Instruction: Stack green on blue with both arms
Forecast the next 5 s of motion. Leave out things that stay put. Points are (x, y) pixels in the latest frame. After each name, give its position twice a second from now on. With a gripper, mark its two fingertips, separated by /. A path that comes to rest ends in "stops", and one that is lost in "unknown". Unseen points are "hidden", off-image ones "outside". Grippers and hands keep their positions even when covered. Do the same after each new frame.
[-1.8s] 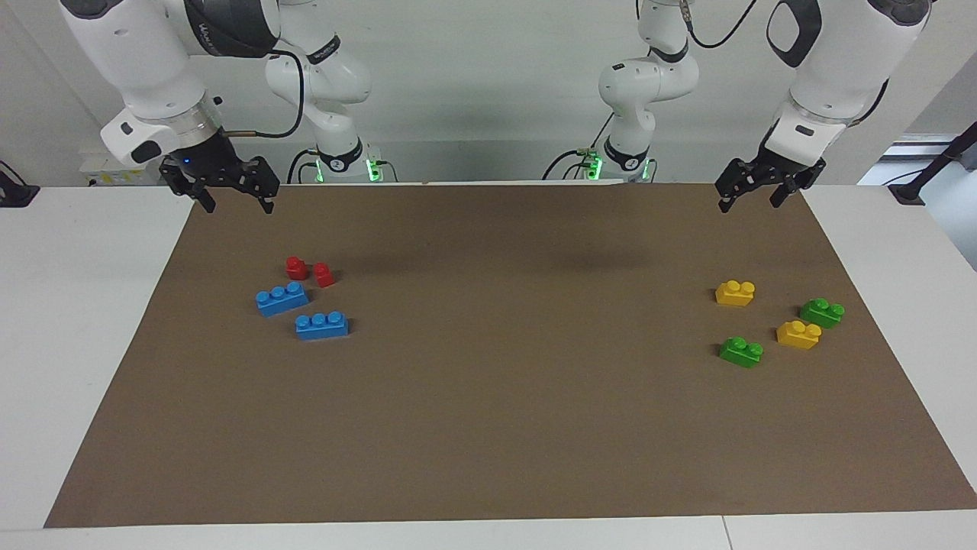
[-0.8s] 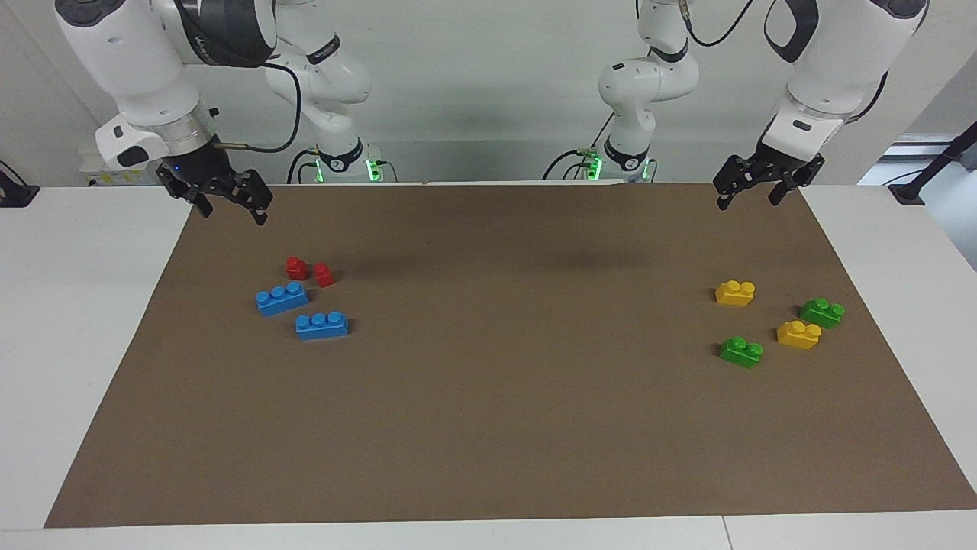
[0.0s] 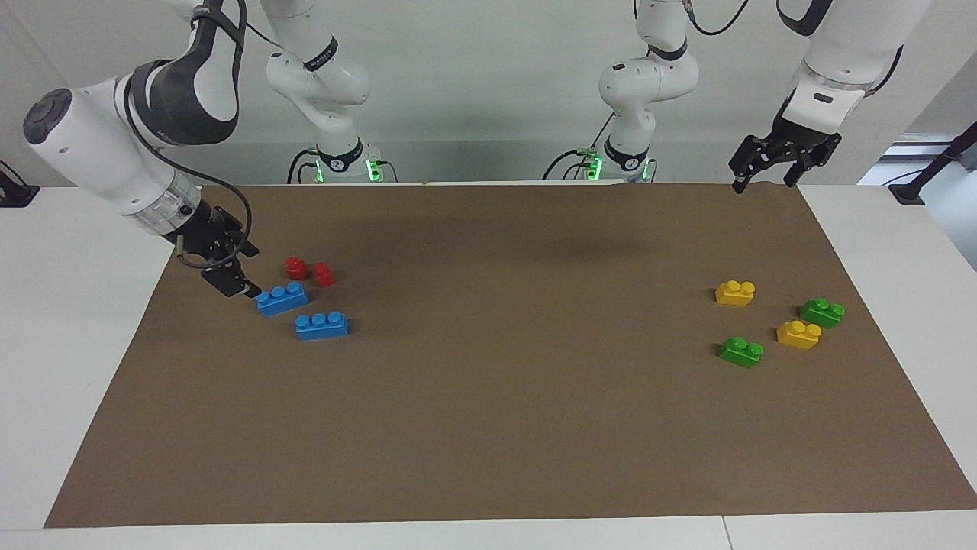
long blue brick: (322, 325) (322, 325) (322, 325) (322, 325) (322, 325) (322, 325) (358, 319) (405, 311) (521, 295) (521, 301) (522, 306)
robot's left gripper: (741, 189)/(789, 182) (742, 209)/(787, 199) (748, 265)/(782, 248) (759, 303)/(783, 280) (765, 326)/(784, 299) (761, 343)/(775, 312) (767, 358)/(770, 324) (760, 373)/(761, 339) (752, 376)/(752, 342) (749, 374)/(749, 346) (751, 370)/(751, 357)
robot's right gripper: (260, 263)/(257, 301) (279, 287)/(272, 327) (291, 291)/(285, 331) (301, 301)/(293, 339) (309, 309)/(302, 344) (312, 317)/(308, 339) (319, 319)/(318, 332) (451, 303)/(454, 317) (507, 295)/(508, 307) (510, 302)/(511, 314) (509, 304)/(510, 316)

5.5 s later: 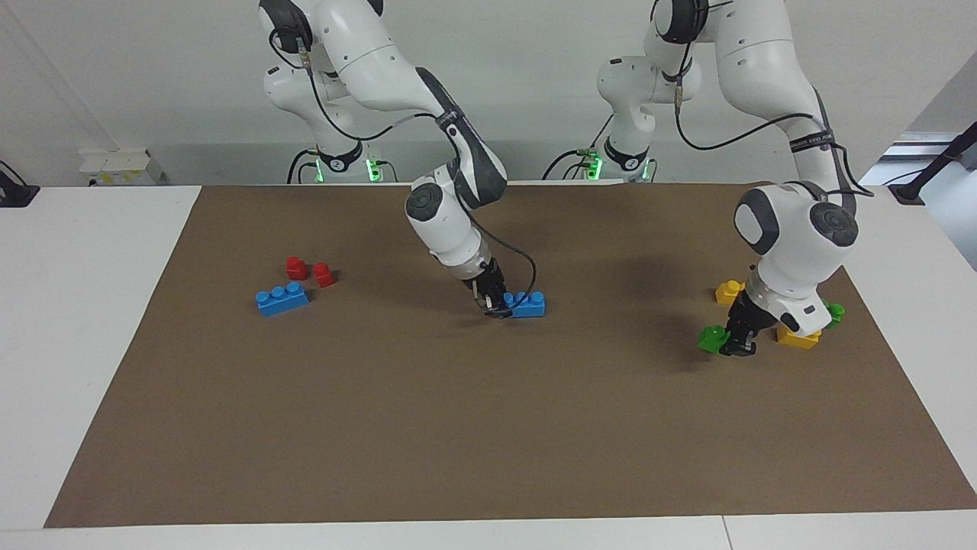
green brick: (719, 341) (650, 309) (555, 292) (537, 290) (530, 291) (528, 291) (527, 289) (528, 291) (527, 294) stops
robot's left gripper: (721, 345)/(720, 332) (632, 315)/(628, 301) (563, 300)/(556, 288) (543, 294)/(536, 283) (547, 301)/(540, 291) (538, 297)/(532, 287) (539, 297)/(533, 286) (540, 299)/(535, 289) (538, 303)/(534, 293) (555, 322)/(545, 295) (613, 332)/(603, 301)
robot's right gripper: (509, 304)/(510, 316) (509, 304)/(510, 316) (509, 304)/(509, 316) (509, 304)/(509, 316) (509, 304)/(509, 316) (508, 304)/(509, 316) (508, 304)/(509, 316) (508, 304)/(509, 316) (507, 305)/(508, 317) (505, 306)/(505, 318) (482, 302)/(478, 337)

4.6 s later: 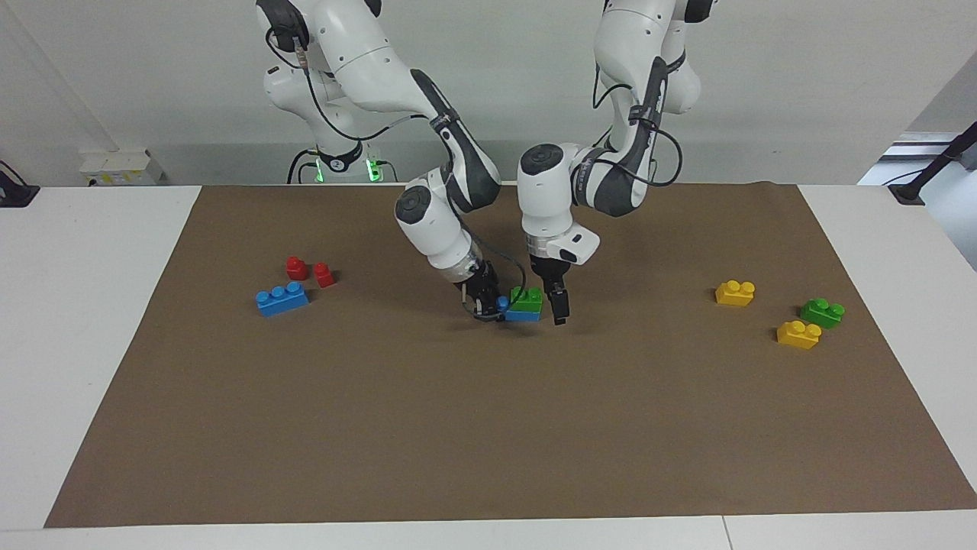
robot's left gripper: (562, 324)/(551, 295) (625, 335)/(615, 303) (691, 346)/(689, 312) (718, 331)/(736, 302) (715, 297)/(754, 281) (717, 252)/(765, 243) (720, 239)/(771, 235) (721, 230)/(772, 227) stops
robot's right gripper: (503, 306)/(503, 320) (474, 304)/(470, 340) (387, 283)/(394, 319) (281, 241)/(311, 259) (224, 197)/(271, 202) (205, 200)/(258, 203) (215, 203)/(268, 205) (216, 205)/(268, 206) (204, 210)/(259, 213) stops

